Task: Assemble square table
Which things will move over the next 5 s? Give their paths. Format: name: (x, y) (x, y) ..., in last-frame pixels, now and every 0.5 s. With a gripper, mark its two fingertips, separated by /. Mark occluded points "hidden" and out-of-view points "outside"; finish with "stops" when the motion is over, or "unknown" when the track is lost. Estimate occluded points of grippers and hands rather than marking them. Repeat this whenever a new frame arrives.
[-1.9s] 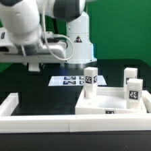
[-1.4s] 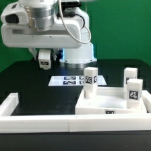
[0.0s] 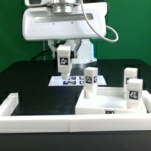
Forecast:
white table leg: (65, 62) (73, 66) (80, 69) (84, 73) (91, 76) (80, 77) (81, 82) (87, 85) (91, 87) (90, 88) (89, 89)
gripper: (59, 58)/(71, 58) (68, 63)/(80, 63) (71, 63)/(83, 64) (79, 68)/(91, 69) (85, 71)/(98, 71) (74, 72)/(86, 73) (77, 78)/(89, 79) (87, 82)/(99, 83) (85, 83)/(97, 83) (84, 86)/(96, 87) (79, 86)/(101, 87)

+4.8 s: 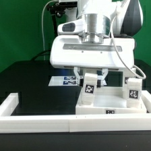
white table leg: (89, 89) (90, 89) (90, 89) (90, 90) (90, 90) (90, 90) (90, 90) (95, 90) (96, 90) stops
white square tabletop with legs: (111, 101) (111, 101) (111, 101) (111, 101) (111, 101) (113, 101) (113, 100) (115, 100) stops
gripper: (83, 86)/(96, 87) (76, 86)/(103, 88) (79, 76)/(107, 77) (78, 81)/(105, 80) (76, 82)/(103, 80) (83, 81)/(96, 81) (84, 81)/(96, 81) (91, 81)/(101, 83) (92, 81)/(102, 83) (86, 81)/(111, 83) (85, 82)/(112, 83)

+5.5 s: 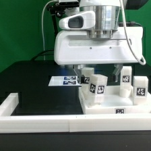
white table leg: (97, 90) (96, 90) (96, 90) (95, 90) (95, 90) (95, 90) stops
gripper: (84, 83)/(109, 82) (90, 83)/(102, 82) (90, 82)/(102, 82) (90, 82)/(101, 83) (91, 82)/(99, 84) (85, 81)/(106, 85) (82, 82)/(110, 83) (80, 83)/(107, 82) (86, 83)/(100, 82) (87, 82)/(99, 83) (90, 82)/(100, 84)

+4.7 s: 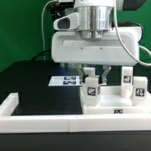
gripper: (87, 82)/(99, 83) (92, 82)/(100, 84) (93, 82)/(99, 84) (87, 81)/(106, 86) (83, 82)/(109, 85) (82, 83)/(109, 84) (79, 84)/(105, 83) (86, 83)/(98, 83) (87, 83)/(98, 84) (92, 83)/(100, 85) (92, 82)/(102, 86)

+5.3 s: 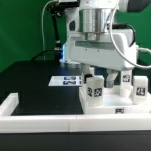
gripper: (90, 82)/(108, 87) (87, 83)/(113, 86) (83, 84)/(110, 84) (82, 85)/(108, 84) (87, 84)/(103, 84) (89, 84)/(102, 85) (91, 84)/(102, 85) (93, 84)/(101, 86) (88, 83)/(105, 87) (83, 84)/(109, 86) (80, 84)/(107, 84)

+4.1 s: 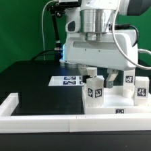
gripper: (87, 83)/(106, 87) (82, 84)/(109, 86) (80, 84)/(107, 84) (86, 84)/(100, 84) (87, 84)/(100, 84) (90, 83)/(101, 85) (94, 83)/(102, 85) (90, 82)/(107, 87) (82, 83)/(109, 85) (77, 84)/(105, 85) (83, 86)/(108, 85)

